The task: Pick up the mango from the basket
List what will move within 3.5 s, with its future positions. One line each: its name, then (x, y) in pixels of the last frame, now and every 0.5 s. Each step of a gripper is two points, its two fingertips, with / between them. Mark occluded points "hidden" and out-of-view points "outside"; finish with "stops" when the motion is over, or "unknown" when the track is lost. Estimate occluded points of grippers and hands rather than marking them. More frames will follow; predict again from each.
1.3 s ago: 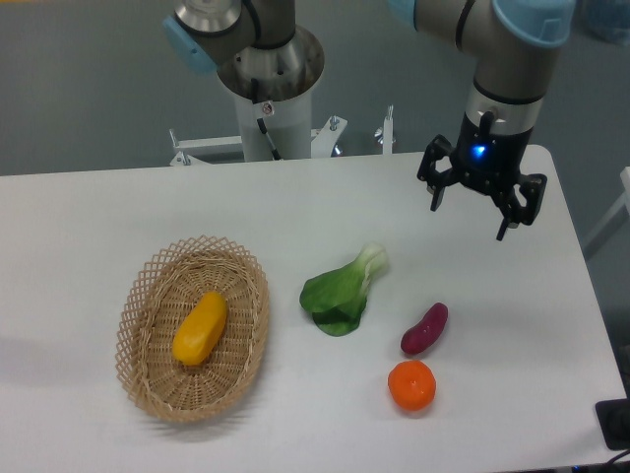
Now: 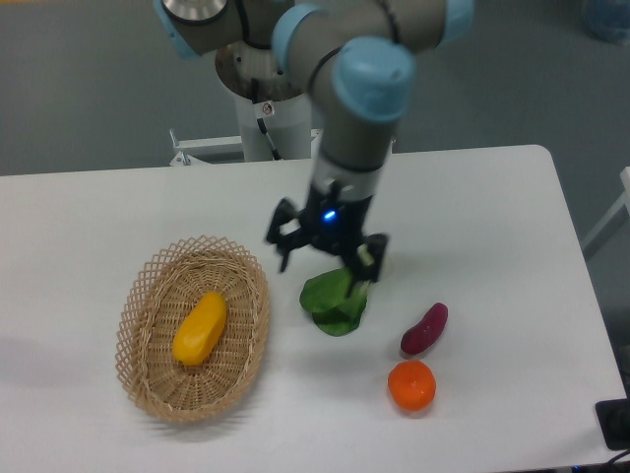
yellow mango: (200, 328) (200, 328) (200, 328) (200, 328) (200, 330) (200, 333) (270, 323) (395, 281)
gripper: (345, 293)/(283, 270) (251, 328)/(198, 306) (230, 349)/(180, 328) (215, 349)/(168, 327) (213, 348)/(178, 333) (206, 349)/(184, 340) (266, 346)/(239, 337) (409, 301)/(380, 290)

